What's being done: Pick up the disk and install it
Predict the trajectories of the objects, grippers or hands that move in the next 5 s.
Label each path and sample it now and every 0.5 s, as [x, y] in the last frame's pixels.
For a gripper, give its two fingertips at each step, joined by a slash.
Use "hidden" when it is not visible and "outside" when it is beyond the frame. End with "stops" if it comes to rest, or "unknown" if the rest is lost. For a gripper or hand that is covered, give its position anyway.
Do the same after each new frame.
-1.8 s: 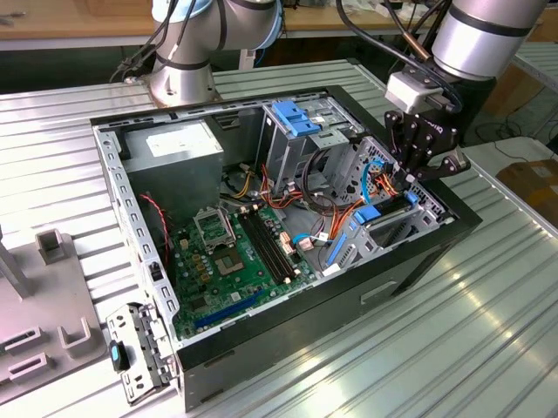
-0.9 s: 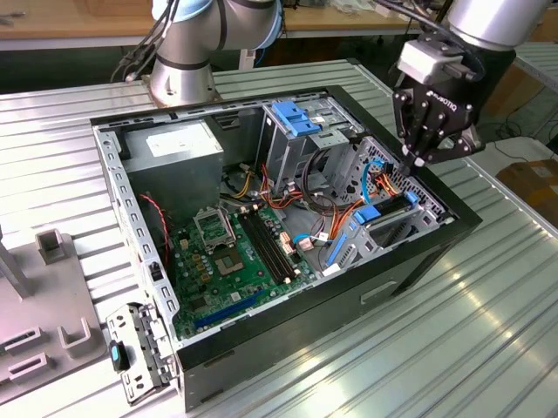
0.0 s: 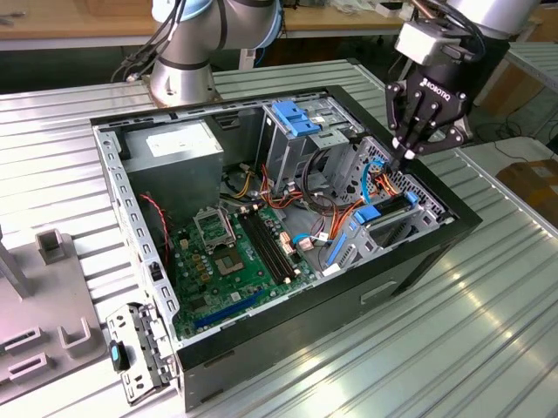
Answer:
gripper: [396, 163]/[396, 163] [395, 160]/[396, 160] [389, 157]/[396, 163] [382, 156]/[392, 164] [388, 163]/[394, 168] [391, 166]/[395, 168] [393, 171]/[396, 174] [391, 172]/[395, 175] [391, 173]/[394, 176] [395, 181]/[398, 184] [398, 184]/[401, 187]

